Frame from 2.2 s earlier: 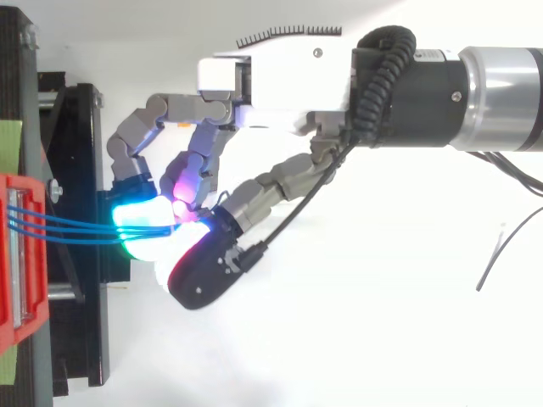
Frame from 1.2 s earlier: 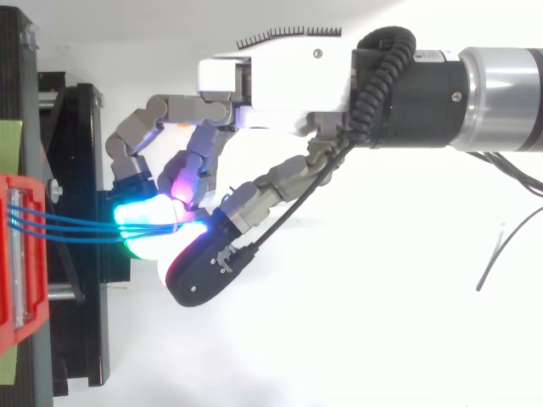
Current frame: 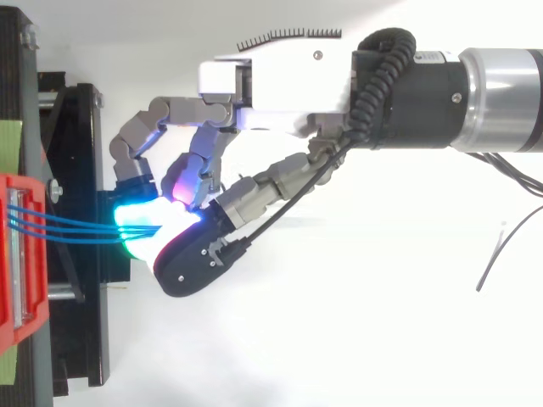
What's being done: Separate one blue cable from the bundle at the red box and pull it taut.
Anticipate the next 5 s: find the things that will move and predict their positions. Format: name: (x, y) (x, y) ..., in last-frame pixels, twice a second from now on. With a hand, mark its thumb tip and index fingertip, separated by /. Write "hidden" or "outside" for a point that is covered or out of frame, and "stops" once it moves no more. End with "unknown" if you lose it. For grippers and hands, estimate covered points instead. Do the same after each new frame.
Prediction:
robot hand: (158, 273)/(152, 252) (159, 265)/(154, 247) (160, 265)/(155, 247) (162, 265)/(157, 247) (173, 276)/(159, 246) (193, 293)/(165, 244) (161, 259)/(159, 242) (174, 278)/(163, 244) (174, 284)/(161, 250) (159, 272)/(154, 252) (152, 266)/(151, 253)

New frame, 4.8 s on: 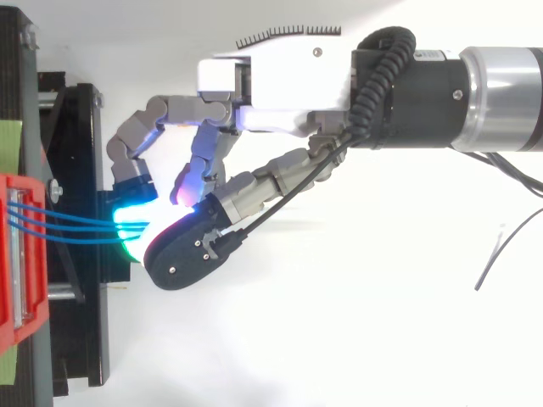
robot hand: (152, 265)/(150, 253) (153, 268)/(152, 253) (155, 270)/(154, 253) (156, 273)/(156, 254) (161, 276)/(155, 253) (166, 280)/(155, 253) (171, 287)/(157, 253) (176, 295)/(159, 253) (168, 285)/(157, 254) (157, 272)/(154, 254) (156, 267)/(155, 249)

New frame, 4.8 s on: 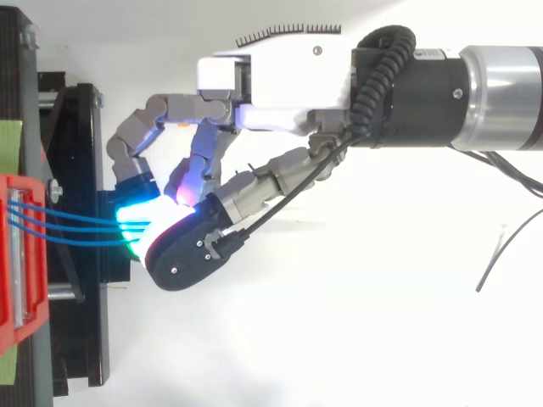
robot hand: (154, 266)/(154, 252) (160, 267)/(158, 245) (185, 289)/(157, 244) (165, 267)/(155, 245) (170, 273)/(155, 246) (164, 262)/(156, 246) (157, 256)/(157, 245) (174, 275)/(158, 245) (179, 281)/(157, 246) (165, 262)/(157, 245) (154, 242)/(159, 243)

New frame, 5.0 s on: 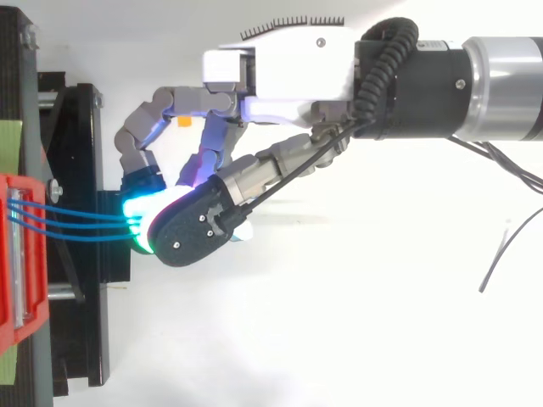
robot hand: (154, 242)/(159, 243) (162, 252)/(161, 241) (163, 254)/(160, 241) (154, 239)/(157, 243) (148, 231)/(155, 245) (164, 260)/(154, 245) (157, 251)/(152, 244) (163, 264)/(152, 245) (166, 271)/(154, 245) (165, 267)/(151, 244) (171, 273)/(152, 243)

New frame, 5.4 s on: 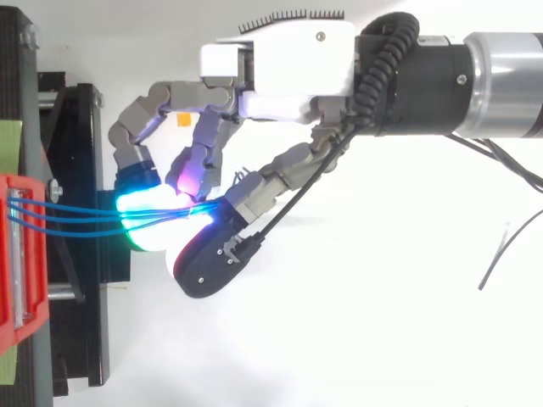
blue cable: (136, 218) (136, 219) (136, 220) (136, 214) (136, 211) (136, 216) (135, 235) (134, 250) stops
blue cable: (134, 228) (134, 229) (134, 232) (134, 238) (134, 242) (134, 237) (134, 251) (134, 265) stops
robot hand: (176, 277)/(154, 242) (164, 262)/(152, 240) (154, 248)/(154, 239) (171, 256)/(156, 231) (177, 256)/(157, 229) (163, 239)/(155, 228) (175, 260)/(158, 230) (179, 265)/(157, 231) (163, 244)/(154, 228) (152, 231)/(151, 226) (151, 235)/(151, 228)

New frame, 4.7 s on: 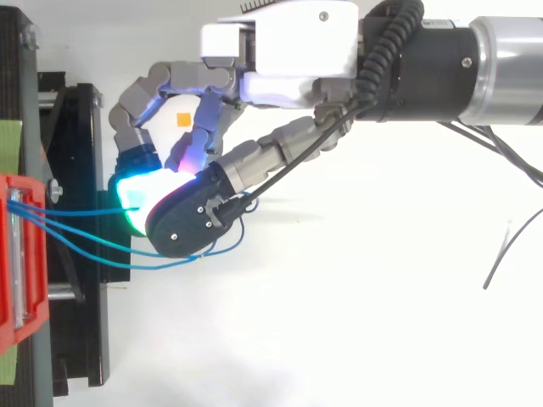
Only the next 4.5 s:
blue cable: (141, 209) (143, 212) (155, 231) (165, 241) (171, 240) (180, 212) (183, 196) (186, 181) (188, 171) (188, 171)
blue cable: (136, 252) (136, 247) (137, 250) (141, 238) (144, 232) (141, 251) (141, 265) (140, 280) (139, 291) (137, 294)
blue cable: (136, 267) (136, 262) (137, 265) (141, 230) (144, 229) (141, 263) (140, 276) (139, 289) (137, 299) (136, 303)
robot hand: (152, 233)/(152, 226) (151, 237)/(150, 229) (174, 253)/(175, 249) (204, 259)/(203, 251) (231, 248)/(229, 248) (283, 224)/(268, 227) (290, 206)/(276, 207) (298, 188)/(284, 186) (302, 177)/(288, 174) (302, 177)/(288, 174)

